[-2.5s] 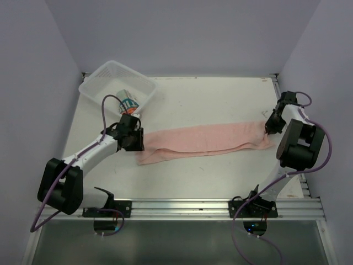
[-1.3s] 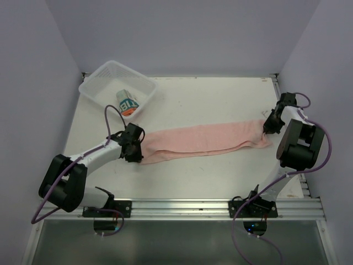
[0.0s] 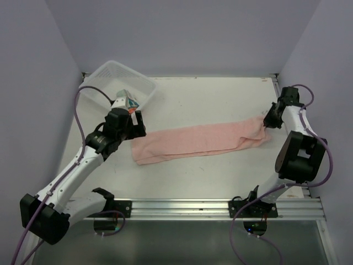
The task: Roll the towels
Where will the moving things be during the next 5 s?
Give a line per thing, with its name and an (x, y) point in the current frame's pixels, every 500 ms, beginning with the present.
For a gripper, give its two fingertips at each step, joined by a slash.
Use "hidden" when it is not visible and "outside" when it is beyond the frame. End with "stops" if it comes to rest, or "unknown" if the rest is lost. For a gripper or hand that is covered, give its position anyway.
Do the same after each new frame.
pink towel: (201, 141) (198, 140) (190, 139) (177, 140) (168, 142) (166, 144) stops
robot's left gripper: (125, 131)/(144, 128) (126, 123)/(146, 123) (123, 123)/(143, 123) (118, 122)/(138, 120) (117, 121)/(137, 120) (116, 122)/(136, 120) (119, 121)/(138, 120) (149, 115)/(166, 118) (184, 125)/(198, 130) (191, 127)/(203, 131) (191, 129)/(201, 132)
robot's right gripper: (265, 126)/(265, 126) (257, 120)/(257, 120) (235, 112)/(235, 112) (192, 110)/(192, 110) (150, 124)/(150, 124) (137, 136)/(142, 137) (160, 131)/(165, 132) (200, 145)/(205, 147) (199, 143)/(204, 146) (197, 147)/(202, 150) (195, 148)/(199, 150)

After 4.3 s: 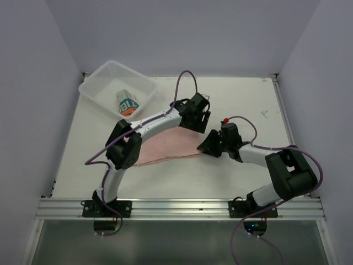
pink towel: (163, 145) (163, 145) (164, 145) (165, 145) (168, 147) (169, 148) (169, 148) (169, 148) (169, 147) (170, 149) (172, 152)
robot's left gripper: (190, 127)/(202, 131) (192, 127)/(203, 130) (191, 130)/(200, 132) (192, 130)/(198, 132) (194, 132)/(201, 134) (195, 132)/(204, 134) (197, 130)/(206, 132) (198, 132)/(205, 133) (201, 132)/(202, 133) (203, 132)/(203, 132) (206, 131)/(206, 131)
robot's right gripper: (198, 148)/(203, 151) (196, 147)/(200, 150) (195, 148)/(198, 150) (198, 151)/(199, 151) (202, 152)/(202, 152) (204, 154)/(204, 154) (204, 154)/(204, 154) (204, 154)/(204, 154) (204, 154)/(204, 154) (209, 153)/(209, 153) (210, 153)/(210, 153)

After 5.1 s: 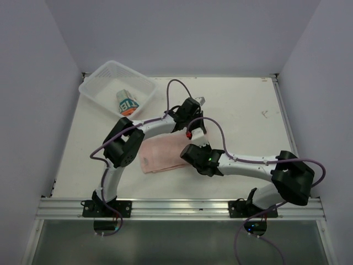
pink towel: (172, 152) (170, 152) (169, 152) (169, 153) (169, 153) (169, 153) (169, 153) (169, 154) (170, 156) (170, 157) (170, 159)
robot's left gripper: (205, 131)/(205, 131) (200, 132)/(200, 132) (195, 134)/(196, 134) (194, 134)/(194, 134) (193, 134)/(193, 134) (192, 134)/(192, 134) (192, 134)/(192, 134) (191, 134)/(191, 134) (190, 135)/(190, 135) (184, 130)/(189, 130) (186, 135)/(188, 135)
robot's right gripper: (208, 153)/(208, 153) (204, 156)/(204, 156) (199, 157)/(199, 157) (196, 156)/(198, 156) (200, 151)/(204, 151) (200, 147)/(208, 149) (196, 153)/(203, 155) (199, 155)/(200, 155) (199, 156)/(200, 156) (203, 158)/(204, 158) (201, 159)/(202, 159)

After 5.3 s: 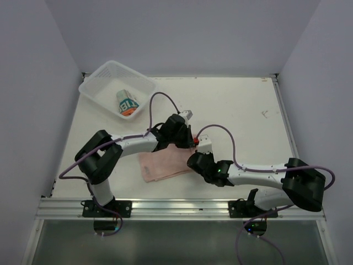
pink towel: (169, 160) (170, 160) (170, 160) (170, 160) (168, 160) (166, 160) (164, 160) (162, 160) stops
robot's left gripper: (195, 145)/(195, 145) (191, 149)/(191, 149) (192, 148)/(192, 148) (192, 151)/(192, 151) (189, 151)/(189, 151) (183, 150)/(183, 150) (181, 151)/(181, 151) (179, 151)/(179, 151) (169, 149)/(170, 149) (169, 134)/(171, 135) (180, 140)/(183, 141)
robot's right gripper: (201, 160)/(202, 160) (202, 161)/(203, 161) (202, 162)/(203, 161) (199, 162)/(200, 161) (192, 163)/(193, 163) (188, 165)/(188, 164) (184, 166)/(185, 165) (181, 165)/(182, 165) (180, 164)/(181, 163) stops

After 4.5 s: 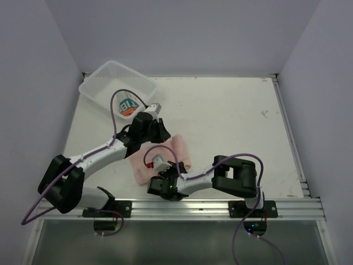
robot's left gripper: (168, 135)/(170, 135) (179, 139)/(182, 140) (179, 146)/(182, 146) (176, 145)/(179, 146) (176, 144)/(179, 145) (176, 144)/(179, 145) (176, 144)/(179, 145) (174, 139)/(178, 139) (166, 137)/(171, 137) (159, 131)/(163, 131) (172, 145)/(172, 145)
robot's right gripper: (180, 163)/(181, 163) (180, 162)/(181, 162) (180, 162)/(181, 162) (180, 162)/(181, 161) (179, 164)/(186, 161) (184, 152)/(192, 152) (180, 160)/(189, 160) (182, 159)/(183, 159) stops

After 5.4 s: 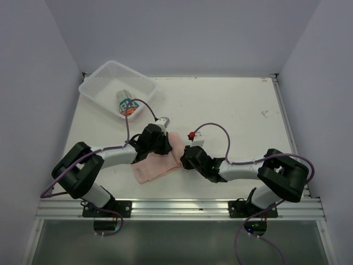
pink towel: (158, 158) (159, 159) (163, 160) stops
robot's left gripper: (171, 148)/(171, 148) (174, 150)/(174, 150) (178, 151)/(178, 151) (175, 149)/(176, 150) (163, 140)/(166, 140) (164, 138)/(167, 138) (177, 138)/(179, 139) (179, 150)/(181, 150) stops
robot's right gripper: (182, 159)/(183, 159) (183, 161)/(184, 161) (186, 162)/(187, 161) (187, 162)/(188, 161) (188, 162)/(189, 162) (184, 163)/(185, 163) (184, 164)/(185, 163) (184, 163)/(185, 163) (183, 164)/(185, 162) (176, 168)/(183, 163) (183, 160)/(190, 158)

